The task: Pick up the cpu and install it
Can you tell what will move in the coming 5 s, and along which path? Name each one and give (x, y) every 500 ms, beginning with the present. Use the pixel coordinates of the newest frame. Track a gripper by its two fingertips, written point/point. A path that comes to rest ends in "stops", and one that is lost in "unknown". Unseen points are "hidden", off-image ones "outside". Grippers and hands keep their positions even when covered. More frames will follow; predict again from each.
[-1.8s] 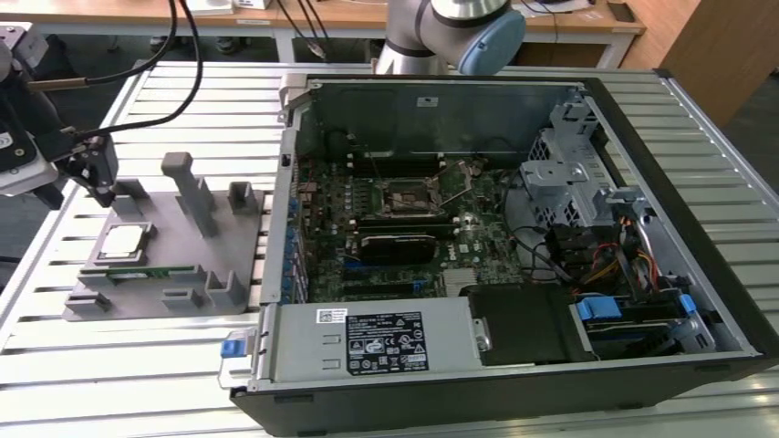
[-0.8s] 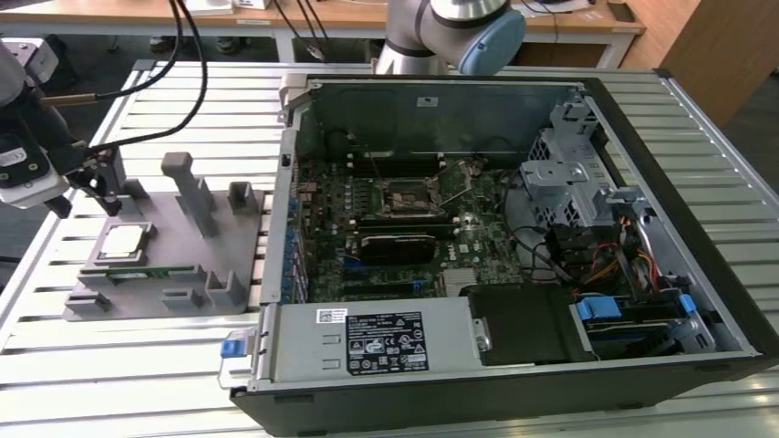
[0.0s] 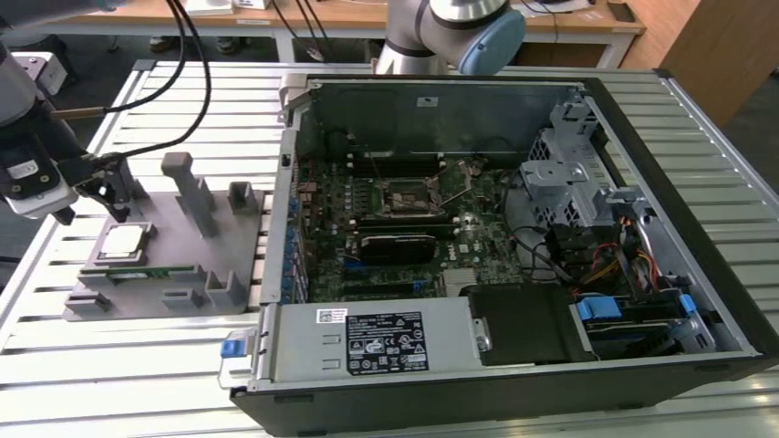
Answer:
gripper: (124, 221)/(76, 223) (128, 225)/(80, 228) (131, 229)/(83, 232) (134, 231)/(87, 234) (136, 234)/(90, 236) (139, 236)/(93, 238) (141, 238)/(95, 240) (142, 239)/(97, 242) stops

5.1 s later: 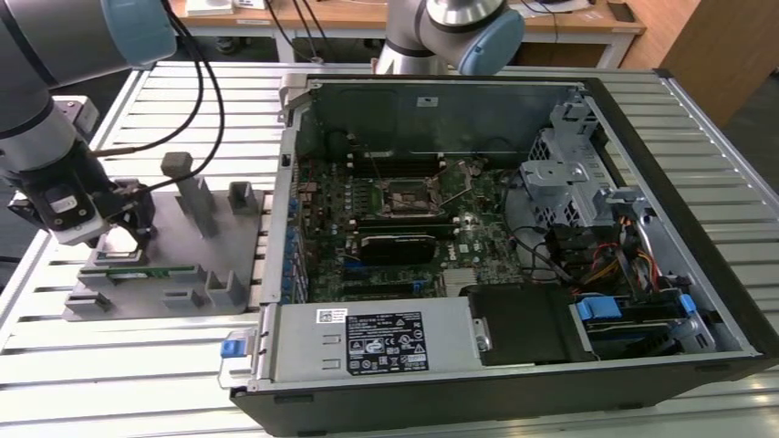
silver square CPU: (122, 240) (122, 240) (122, 240) (122, 240) (122, 240) (122, 240) (120, 238) (117, 235) (115, 233) (112, 230) (110, 228)

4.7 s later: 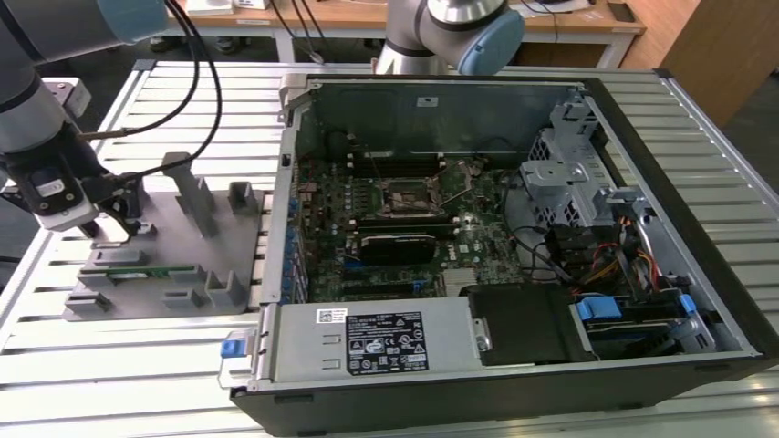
silver square CPU: (111, 229) (109, 227) (107, 225) (105, 223) (103, 220) (101, 218) (99, 216) (97, 213) (95, 210) (92, 208) (89, 205)
gripper: (134, 234)/(99, 235) (133, 233)/(97, 234) (132, 231)/(97, 233) (130, 229)/(95, 230) (129, 226)/(92, 227) (127, 224)/(91, 225) (126, 221)/(89, 222) (124, 218)/(87, 220) (122, 216)/(85, 217) (120, 213)/(83, 214) (119, 211)/(81, 212)

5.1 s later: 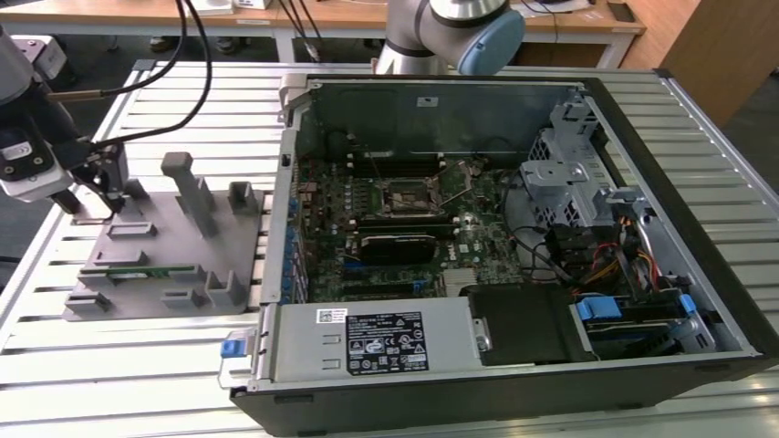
silver square CPU: (89, 204) (87, 202) (85, 199) (83, 196) (81, 193) (79, 190) (76, 187) (74, 183) (72, 180) (69, 177) (68, 175)
gripper: (118, 211)/(81, 212) (117, 208)/(79, 209) (115, 205)/(77, 206) (113, 202)/(74, 203) (110, 198)/(71, 199) (108, 194)/(68, 195) (105, 191)/(65, 192) (103, 188)/(63, 189) (102, 185)/(61, 186) stops

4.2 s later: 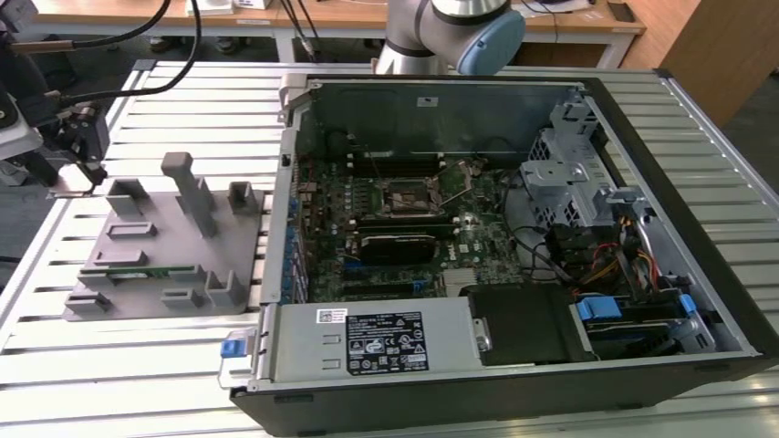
silver square CPU: (71, 179) (69, 176) (67, 174) (65, 171) (62, 168) (60, 165) (58, 162) (56, 159) (53, 155) (51, 152) (47, 148)
gripper: (101, 184)/(60, 185) (100, 181)/(59, 182) (98, 179)/(57, 179) (97, 176)/(55, 177) (95, 173)/(53, 174) (93, 170)/(51, 171) (91, 167)/(49, 168) (89, 164)/(47, 165) (87, 161)/(44, 161) (85, 157)/(41, 158) (83, 153)/(39, 154)

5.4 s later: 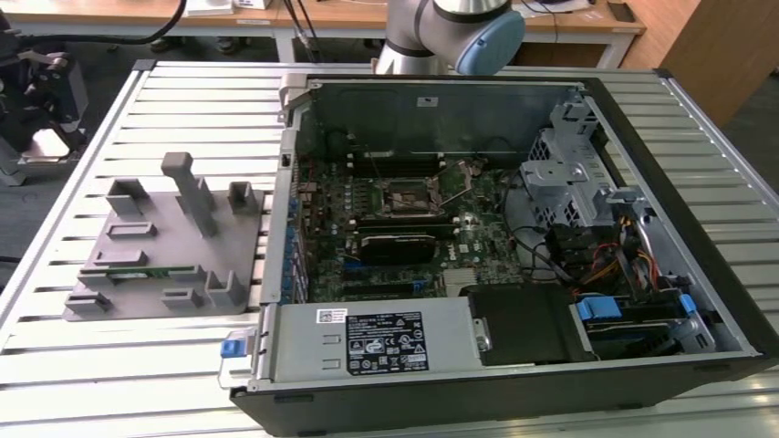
silver square CPU: (45, 144) (42, 139) (39, 135) (37, 130) (35, 126) (35, 123) (43, 122) (52, 122) (61, 122) (71, 122) (79, 120)
gripper: (80, 149)/(36, 150) (78, 145)/(33, 145) (74, 139)/(29, 140) (71, 134)/(25, 134) (68, 129)/(21, 129) (73, 128)/(27, 128) (81, 128)/(35, 128) (91, 127)/(45, 128) (100, 127)/(55, 127) (108, 127)/(63, 127) (114, 127)/(68, 127)

